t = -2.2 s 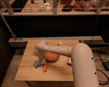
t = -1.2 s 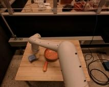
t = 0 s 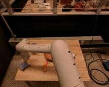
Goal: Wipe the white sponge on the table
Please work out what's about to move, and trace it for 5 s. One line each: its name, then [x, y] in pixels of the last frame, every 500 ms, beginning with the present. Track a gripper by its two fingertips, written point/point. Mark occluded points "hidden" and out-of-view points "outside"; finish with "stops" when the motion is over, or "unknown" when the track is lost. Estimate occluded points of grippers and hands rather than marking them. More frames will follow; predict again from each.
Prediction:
blue-grey sponge cloth: [24, 66] [26, 70] [27, 75] [32, 74] [36, 69] [36, 64] [33, 62] [28, 64] [24, 66] [21, 70] [23, 74]
robot's right gripper: [29, 64]/[25, 61] [29, 70]/[24, 67] [32, 73]/[28, 70] [38, 74]/[34, 70] [42, 69]/[38, 65] [42, 64]/[39, 60] [38, 61]/[34, 57] [34, 60]/[30, 56] [28, 62]/[24, 59] [26, 67]/[21, 65] [28, 72]/[23, 69]

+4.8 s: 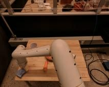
blue-grey sponge cloth: [21, 73] [25, 74] [29, 75] [34, 72] [37, 67] [37, 63] [33, 59] [28, 61] [25, 64] [24, 69] [26, 74]
robot's right gripper: [27, 70]/[21, 68] [31, 73]/[25, 70] [34, 73]/[30, 70] [39, 72]/[35, 68] [43, 67]/[39, 63] [43, 62]/[39, 58] [38, 58]/[35, 55] [32, 59]/[29, 56] [30, 63]/[25, 60] [29, 67]/[24, 64] [31, 72]/[26, 69]

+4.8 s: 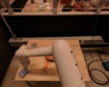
blue-grey sponge cloth: [24, 73] [28, 75] [33, 74] [37, 72] [39, 68] [38, 64] [34, 62] [29, 62] [26, 65] [24, 69] [25, 73]
robot's right gripper: [29, 71]/[24, 68] [34, 73]/[29, 70] [37, 74]/[33, 70] [43, 72]/[39, 68] [45, 68]/[41, 63] [43, 64]/[39, 59] [39, 61]/[35, 56] [34, 61]/[29, 57] [32, 63]/[27, 59] [30, 67]/[24, 64] [30, 72]/[24, 69]

